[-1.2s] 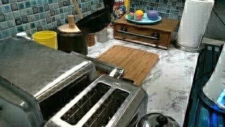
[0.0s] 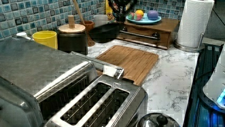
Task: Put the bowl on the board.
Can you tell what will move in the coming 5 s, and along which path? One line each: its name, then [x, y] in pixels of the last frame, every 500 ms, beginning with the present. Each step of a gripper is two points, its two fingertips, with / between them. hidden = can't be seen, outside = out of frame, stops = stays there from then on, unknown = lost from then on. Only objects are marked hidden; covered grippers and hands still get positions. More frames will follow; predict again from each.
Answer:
black bowl: [104, 33] [122, 43] [131, 48] [129, 47] [132, 49] stops
robot gripper: [118, 30]/[120, 31] [134, 39]/[137, 40] [143, 45]/[146, 45] [141, 45]/[145, 46] [141, 48]/[151, 51] [142, 47]/[152, 50] [143, 47]/[152, 49] [143, 46]/[152, 48] stops

